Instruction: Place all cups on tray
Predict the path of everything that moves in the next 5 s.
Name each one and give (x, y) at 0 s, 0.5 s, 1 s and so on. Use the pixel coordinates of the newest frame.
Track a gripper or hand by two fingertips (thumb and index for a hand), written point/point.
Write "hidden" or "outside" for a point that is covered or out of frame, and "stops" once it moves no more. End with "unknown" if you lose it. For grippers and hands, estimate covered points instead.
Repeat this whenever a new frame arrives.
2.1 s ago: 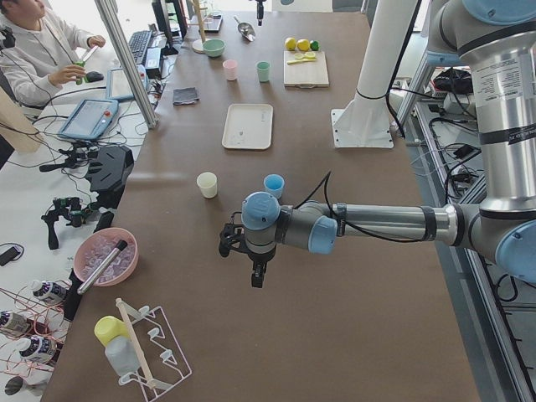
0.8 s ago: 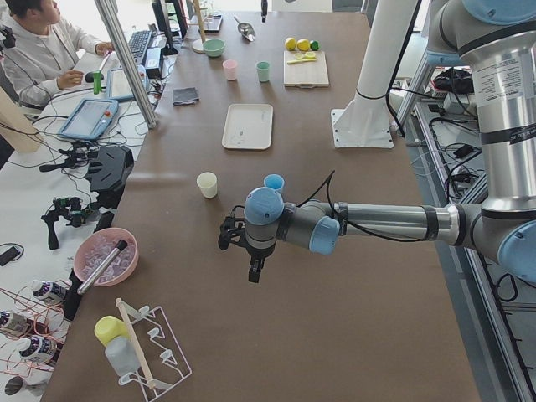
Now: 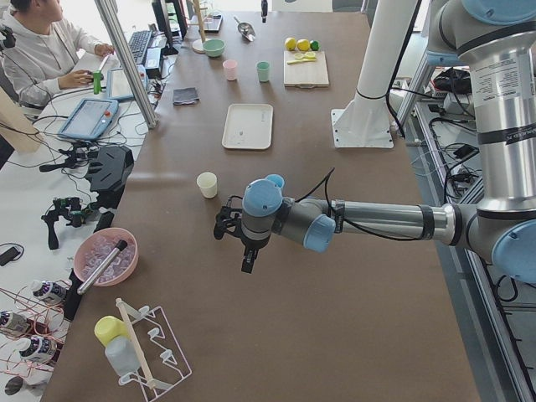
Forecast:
green cup: (263, 71) (263, 71) (263, 71) (263, 71) (263, 71) (263, 71) (263, 72) (260, 74) (259, 78) (262, 91) (265, 104)
robot's left gripper: (248, 267)/(255, 241) (249, 270)/(257, 243) (249, 272)/(256, 245) (248, 272)/(256, 245) (248, 273)/(256, 246) (248, 273)/(255, 246) (248, 273)/(255, 246) (247, 271)/(253, 243) (245, 267)/(251, 240) (239, 252)/(244, 227) (240, 225)/(243, 201)
robot's right gripper: (264, 24)/(263, 18) (265, 24)/(264, 18) (265, 24)/(263, 20) (267, 34)/(264, 31) (263, 51)/(262, 48) (265, 62)/(263, 58) (264, 68)/(264, 65) (263, 67)/(263, 67) (258, 76)/(258, 75) (267, 94)/(267, 94) (266, 101)/(266, 101)

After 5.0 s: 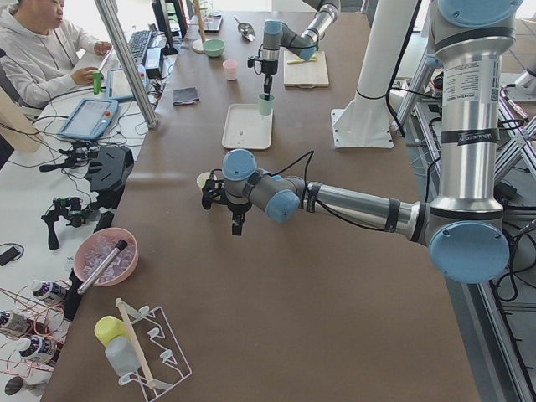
blue cup: (274, 186) (274, 186) (272, 181) (267, 165) (261, 150) (255, 134) (250, 122) stops
pink cup: (230, 70) (230, 70) (230, 70) (230, 70) (230, 70) (230, 70) (230, 70) (230, 70) (230, 70) hidden (228, 85)
hand (person's right) on the left: (93, 69)/(100, 72) (91, 67)/(98, 70) (85, 60)/(91, 63) (69, 45)/(74, 44) (52, 30)/(57, 26) (41, 19)/(44, 13) (42, 20)/(44, 13) (41, 20)/(43, 13) (40, 20)/(42, 13) (39, 20)/(40, 13) (37, 21)/(37, 14)
robot's left gripper: (241, 224)/(243, 201) (256, 211)/(257, 189) (268, 206)/(270, 185) (273, 200)/(275, 183) (271, 180)/(271, 179) (257, 137)/(257, 136) (251, 127)/(251, 127) (251, 126)/(251, 123) (243, 128)/(243, 111) (208, 166)/(215, 149) (186, 195)/(194, 177)
robot's right gripper: (266, 101)/(266, 101) (263, 102)/(264, 100) (255, 92)/(258, 87) (252, 88)/(256, 83) (248, 79)/(251, 74) (238, 64)/(240, 59) (230, 60)/(232, 53) (229, 64)/(232, 58) (233, 69)/(235, 65) (229, 70)/(229, 70) (232, 84)/(232, 83)

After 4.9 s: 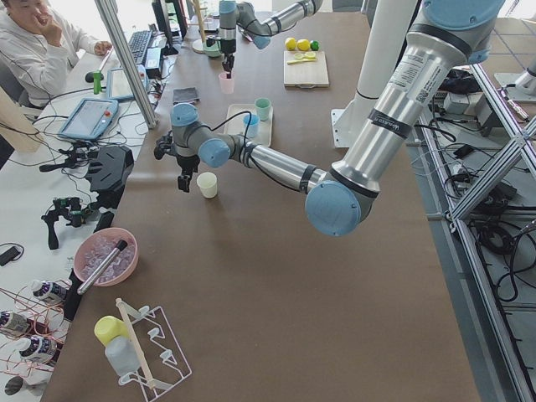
pink cup: (227, 83) (231, 91) (236, 100) (240, 106) hidden hidden hidden (240, 106) stops
cream cup: (207, 185) (206, 180) (206, 175) (208, 166) (220, 140) (230, 122) (231, 124) stops
robot's left gripper: (187, 192)/(196, 174) (193, 196)/(201, 178) (202, 199)/(206, 188) (203, 169)/(203, 169) (220, 133)/(220, 133) (230, 129)/(230, 124) (217, 154)/(221, 138) (205, 193)/(214, 175) (204, 235)/(217, 214) (212, 260)/(225, 236) (221, 271)/(232, 246)
robot's right gripper: (230, 80)/(230, 79) (240, 94)/(240, 94) (241, 97)/(242, 96) (234, 87)/(238, 82) (235, 80)/(239, 75) (235, 72)/(238, 66) (234, 59)/(236, 54) (237, 47)/(238, 42) (245, 34)/(244, 28) (248, 26)/(247, 20) (249, 25)/(248, 19)

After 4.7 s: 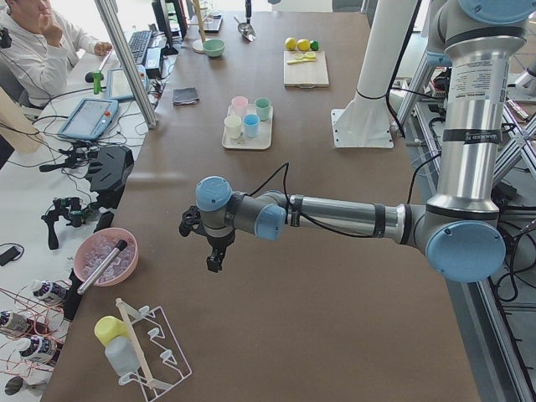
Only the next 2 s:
hand (person's right) on the left: (41, 21)/(44, 14) (35, 23)/(35, 17) (30, 25)/(27, 20) (26, 27)/(23, 22) (32, 27)/(30, 21)

